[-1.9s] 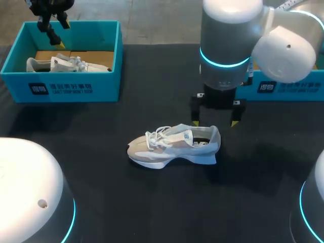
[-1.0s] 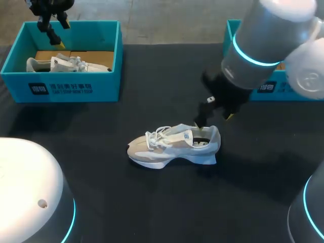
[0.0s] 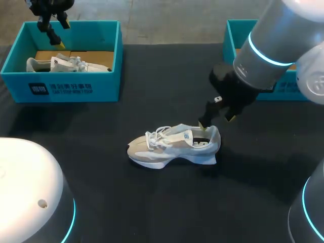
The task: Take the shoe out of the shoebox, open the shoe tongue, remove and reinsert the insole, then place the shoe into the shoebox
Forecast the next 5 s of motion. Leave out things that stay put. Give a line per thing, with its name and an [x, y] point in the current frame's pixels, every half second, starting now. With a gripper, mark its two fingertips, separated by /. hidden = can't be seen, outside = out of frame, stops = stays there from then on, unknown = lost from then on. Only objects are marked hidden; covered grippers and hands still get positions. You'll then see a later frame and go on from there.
robot's right gripper: [203, 129]/[225, 120] [210, 125]/[226, 107] [219, 125]/[230, 104] [220, 126]/[232, 105] [221, 126]/[232, 105] [242, 134]/[249, 113] [259, 150]/[260, 125] [259, 148]/[258, 124] [252, 152]/[252, 128] [252, 151]/[253, 128] [249, 152]/[249, 128]

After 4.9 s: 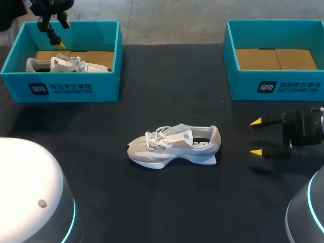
robot's left gripper: [67, 29]/[63, 47] [67, 29]/[63, 47] [67, 29]/[63, 47] [67, 29]/[63, 47] [67, 29]/[63, 47] [67, 29]/[63, 47] [67, 29]/[63, 47] [67, 29]/[63, 47] [67, 28]/[69, 45] [74, 47]/[86, 64] [85, 60]/[101, 77]
robot's right gripper: [251, 151]/[251, 128] [234, 152]/[236, 129] [218, 153]/[219, 130] [206, 156]/[207, 134] [200, 159]/[202, 137] stops

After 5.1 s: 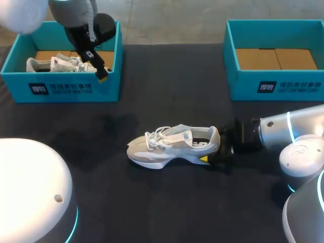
robot's left gripper: [87, 62]/[102, 79] [87, 62]/[102, 79] [89, 63]/[106, 79] [107, 84]/[133, 91] [134, 100]/[162, 106] [158, 114]/[185, 122] [166, 123]/[193, 132] [169, 127]/[195, 136] [170, 129]/[195, 138] [167, 133]/[192, 143] [159, 134]/[184, 141]

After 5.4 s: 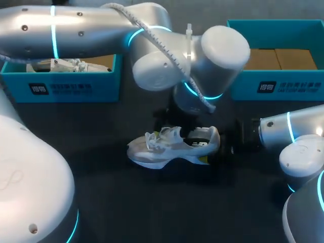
robot's left gripper: [158, 133]/[176, 137] [164, 133]/[165, 133] [146, 130]/[147, 130] [130, 140]/[132, 140] [119, 145]/[138, 146] [121, 133]/[148, 140] [136, 111]/[157, 128] [146, 101]/[156, 126] [162, 108]/[157, 132] [175, 119]/[174, 124] [180, 123]/[180, 123]

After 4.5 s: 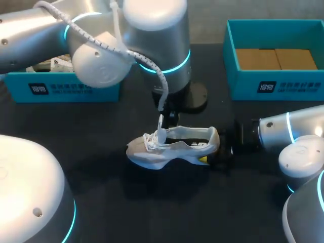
robot's left gripper: [175, 119]/[174, 124] [180, 123]/[180, 123] [189, 133]/[189, 133] [191, 140]/[191, 141] [191, 140]/[191, 141] [188, 146]/[188, 146] [189, 151]/[189, 151] [189, 154]/[188, 156] [188, 152]/[187, 156] [186, 151]/[186, 152] [186, 150]/[186, 151]

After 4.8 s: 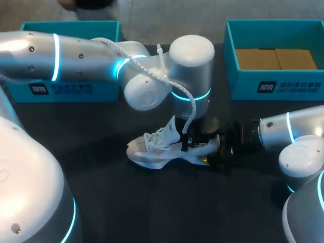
black insole with blue underside: [178, 147] [178, 146] [177, 145] [177, 142] [178, 141] [181, 140] [183, 139] stops
robot's left gripper: [186, 150]/[186, 151] [184, 149]/[184, 150] [182, 147]/[182, 148] [175, 141]/[175, 141] [179, 138]/[179, 138] [188, 136]/[188, 137] [193, 134]/[193, 135] [194, 129]/[194, 129] [196, 127]/[196, 128] [199, 119]/[196, 133] [195, 116]/[191, 139]

